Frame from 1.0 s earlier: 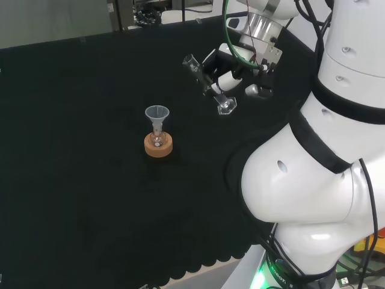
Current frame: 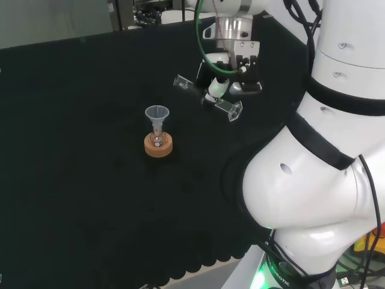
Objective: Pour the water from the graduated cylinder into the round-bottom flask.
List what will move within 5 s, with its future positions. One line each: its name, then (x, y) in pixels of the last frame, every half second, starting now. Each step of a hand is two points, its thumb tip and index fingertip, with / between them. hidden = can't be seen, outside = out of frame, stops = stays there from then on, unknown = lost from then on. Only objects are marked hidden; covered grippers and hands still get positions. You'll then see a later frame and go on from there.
clear graduated cylinder: (207, 96) (204, 100) (201, 103) (199, 105) (197, 106) (196, 104) (194, 101) (193, 100) (192, 99) (200, 98) (202, 96)
black and white robot hand: (204, 104)/(195, 90) (202, 108)/(193, 94) (201, 112)/(191, 97) (199, 114)/(189, 100) (198, 116)/(187, 101) (197, 113)/(186, 100) (196, 111)/(184, 99) (194, 110)/(182, 98) (193, 110)/(180, 98) (200, 108)/(188, 96) (204, 106)/(191, 95)

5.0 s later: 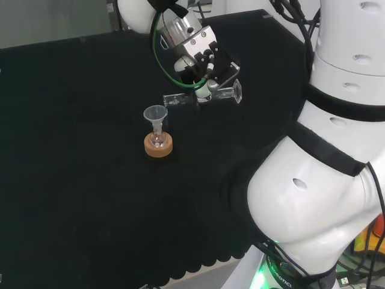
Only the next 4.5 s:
clear graduated cylinder: (202, 96) (196, 98) (193, 99) (194, 98) (194, 97) (194, 96) (194, 95) (190, 95) (201, 88) (215, 73)
black and white robot hand: (204, 106)/(191, 95) (198, 108)/(185, 96) (194, 109)/(181, 97) (195, 108)/(182, 97) (195, 107)/(182, 96) (196, 107)/(182, 95) (195, 106)/(182, 95) (190, 105)/(178, 93) (200, 97)/(190, 84) (212, 83)/(203, 69)

